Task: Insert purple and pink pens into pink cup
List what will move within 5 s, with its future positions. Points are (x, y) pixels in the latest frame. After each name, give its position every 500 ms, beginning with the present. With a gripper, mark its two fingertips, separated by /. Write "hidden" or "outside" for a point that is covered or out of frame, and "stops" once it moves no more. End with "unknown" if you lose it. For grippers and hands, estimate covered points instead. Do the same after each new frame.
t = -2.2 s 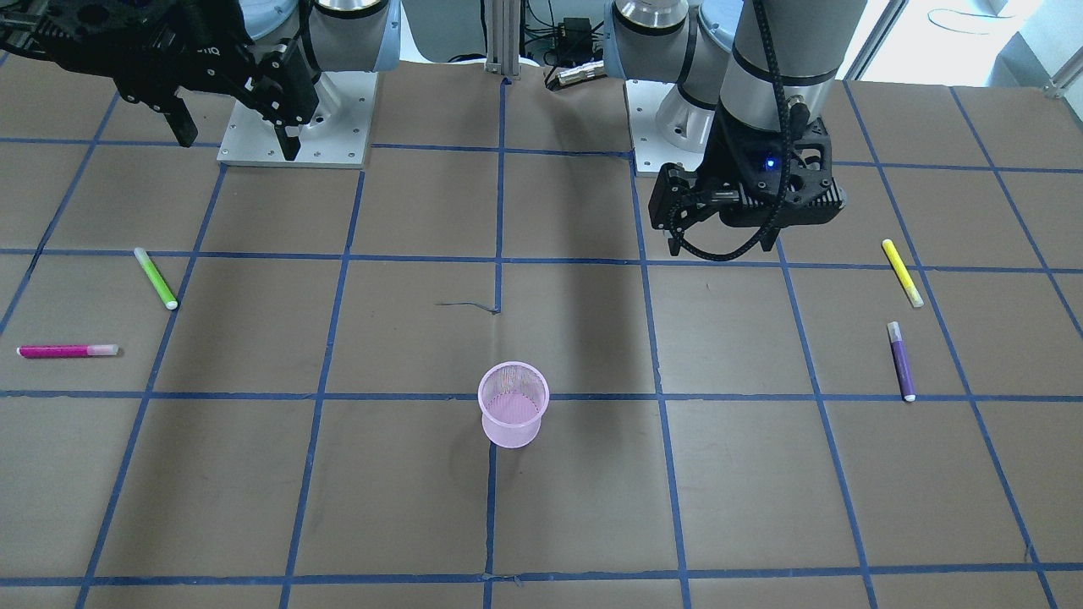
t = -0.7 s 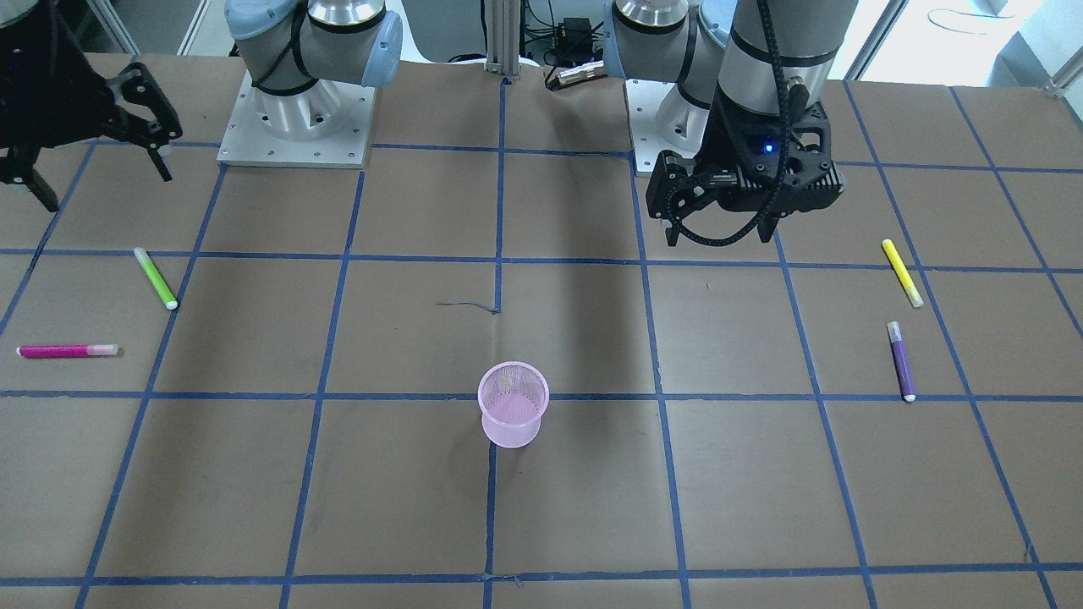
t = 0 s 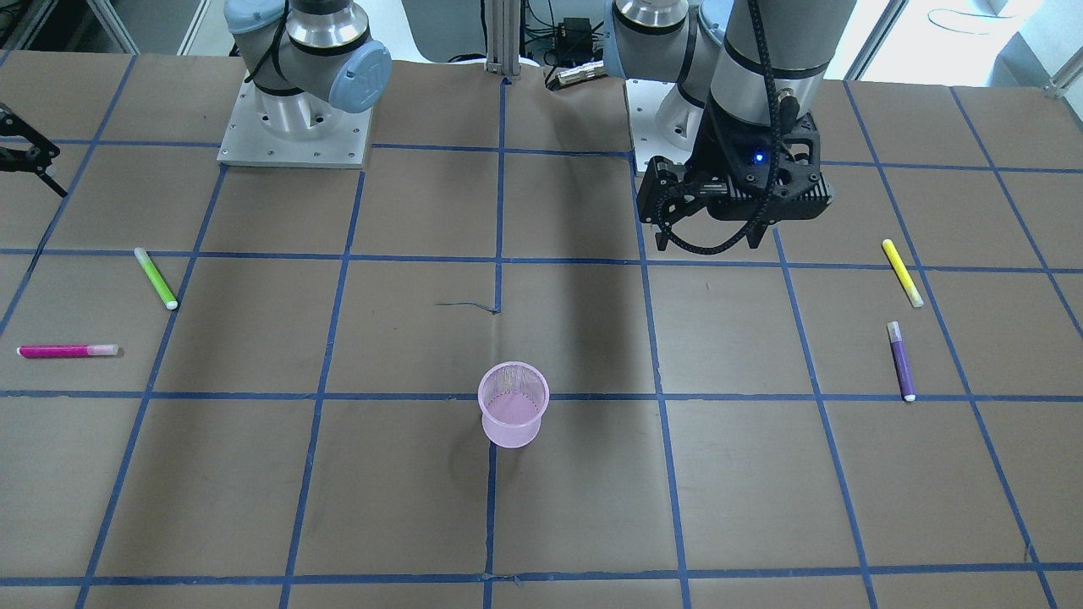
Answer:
pink pen: (68, 352) (68, 352) (68, 352) (68, 352) (72, 344) (76, 337) (75, 329) (87, 325) (206, 335) (326, 344) (425, 355)
robot's left gripper: (746, 245)/(663, 246) (805, 271)/(728, 276) (883, 314)/(815, 312) (917, 373)/(856, 363) (925, 392)/(868, 378) (923, 390)/(868, 375) (922, 391)/(870, 378) (911, 392)/(870, 382) (906, 392)/(877, 385) (903, 392)/(883, 387) (904, 390)/(893, 388)
robot's right gripper: (59, 196)/outside (62, 235)/(21, 287) (42, 293)/(21, 342) (56, 305)/(43, 352) (59, 314)/(49, 354) (63, 324)/(56, 346) (60, 327)/(57, 337) (39, 318)/(33, 329) (81, 300)/(74, 312) (279, 305)/(274, 317) (408, 340)/(405, 351)

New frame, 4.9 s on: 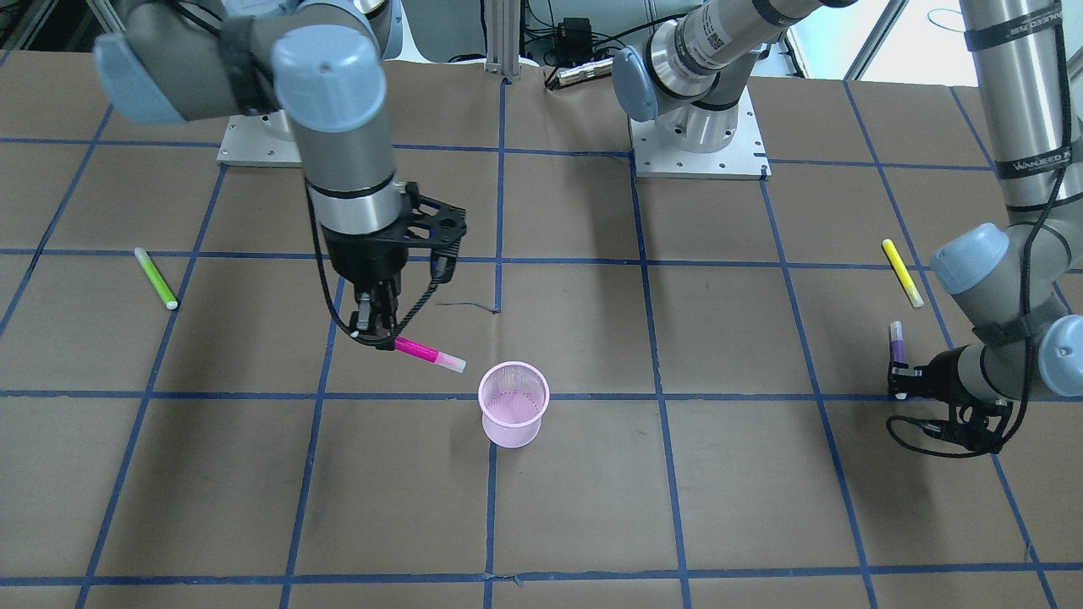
pink pen: (420, 352) (443, 368) (467, 384) (487, 397) (500, 400) stops
purple pen: (899, 359) (892, 356) (885, 354) (859, 354) (787, 361) (728, 376) (677, 389) (623, 388) (569, 388) (541, 391) (531, 397)
robot's left gripper: (902, 391)/(891, 388) (914, 387)/(903, 385) (913, 384)/(901, 381) (874, 387)/(861, 383) (811, 382)/(797, 379) (710, 414)/(695, 411) (623, 428)/(608, 425) (547, 413)/(531, 410) (552, 406)/(537, 404) (554, 411)/(540, 409) (548, 414)/(534, 413)
robot's right gripper: (389, 334)/(386, 345) (444, 358)/(443, 368) (458, 372)/(457, 382) (463, 368)/(460, 397) (451, 348)/(441, 401) (361, 299)/(319, 353) (300, 241)/(222, 283) (312, 238)/(217, 256) (333, 236)/(240, 243) (337, 233)/(246, 239) (330, 227)/(240, 230)

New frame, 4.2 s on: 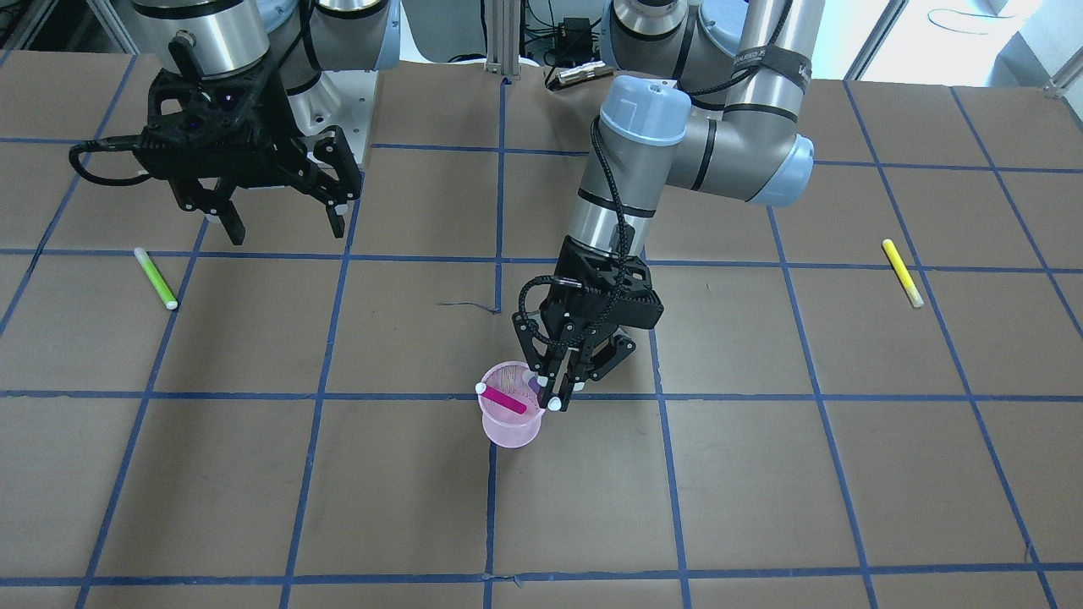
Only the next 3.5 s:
purple pen: (547, 387) (537, 394) (527, 400) (518, 406) stops
robot's left gripper: (555, 408)/(541, 406) (551, 412)/(537, 410) (551, 416)/(530, 414) (580, 414)/(525, 410) (645, 400)/(574, 400) (732, 321)/(656, 322) (790, 252)/(711, 253) (820, 217)/(740, 217)
robot's right gripper: (337, 234)/(245, 239) (335, 233)/(244, 239) (322, 223)/(232, 224) stops

